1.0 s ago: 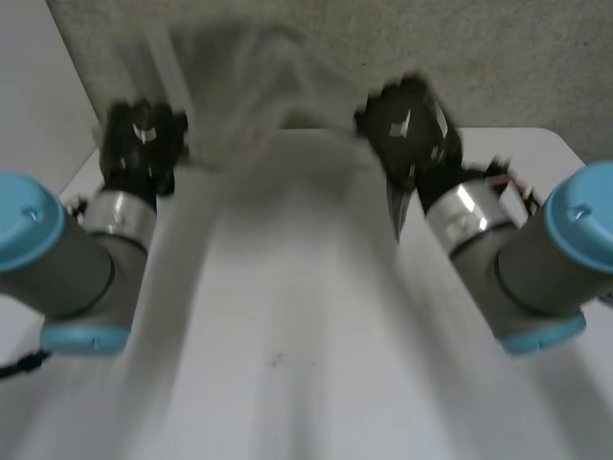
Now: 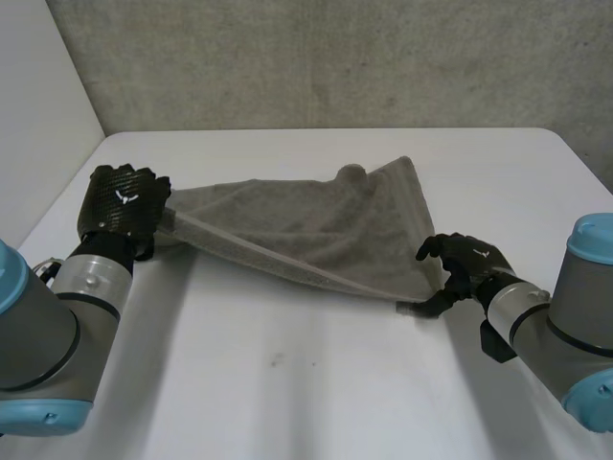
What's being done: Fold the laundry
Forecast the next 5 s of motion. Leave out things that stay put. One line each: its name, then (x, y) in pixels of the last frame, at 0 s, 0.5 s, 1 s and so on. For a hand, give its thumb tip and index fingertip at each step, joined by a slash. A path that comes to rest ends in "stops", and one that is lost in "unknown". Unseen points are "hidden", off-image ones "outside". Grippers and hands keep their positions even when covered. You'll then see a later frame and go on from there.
gray towel: (316, 230) (316, 239) (325, 269) (329, 191) (318, 91) (310, 213) (319, 292) (322, 285) (324, 278) (331, 277) (344, 286)
left five-fingered robot hand: (159, 222)/(167, 199) (151, 225)/(157, 201) (142, 240)/(153, 215) (137, 248)/(150, 223) outside (152, 245)/(159, 227) (141, 328)/(151, 297) (140, 283)/(148, 227) (139, 238)/(145, 157) (140, 215)/(144, 118) (142, 224)/(146, 126)
right five-fingered robot hand: (412, 308)/(419, 258) (434, 308)/(428, 262) (496, 251)/(483, 222) (533, 217)/(516, 198) outside (468, 231)/(455, 215) (502, 328)/(484, 305) (507, 309)/(485, 265) (512, 290)/(486, 224) (483, 286)/(456, 217) (402, 305)/(380, 258)

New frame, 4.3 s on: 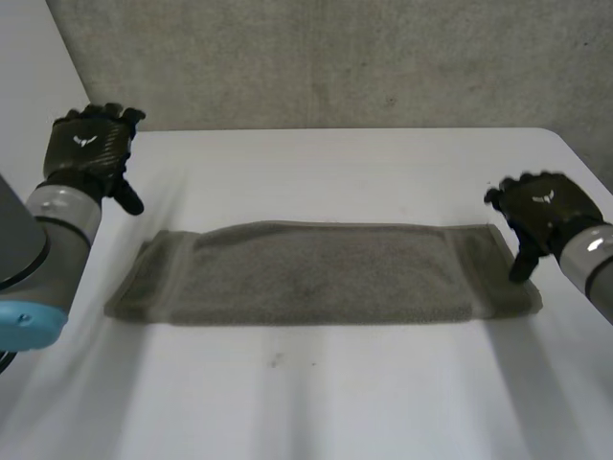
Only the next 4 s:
gray towel: (326, 274) (338, 282) (351, 291) (364, 299) (364, 299) (367, 299) (362, 300) (349, 302) (336, 304)
left five-fingered robot hand: (139, 211)/(144, 115) (141, 220)/(146, 123) (143, 229)/(147, 131) (145, 239)/(149, 139) (170, 258)/(181, 158) (182, 266)/(196, 166) (208, 283)/(223, 185) (252, 310)/(267, 216) (296, 336)/(312, 247)
right five-fingered robot hand: (515, 279)/(487, 200) (434, 298)/(410, 242) (353, 317)/(334, 283) (272, 335)/(258, 325) (407, 317)/(386, 274) (472, 330)/(459, 292) (452, 322)/(441, 287) (416, 327)/(400, 274) (381, 333)/(358, 261)

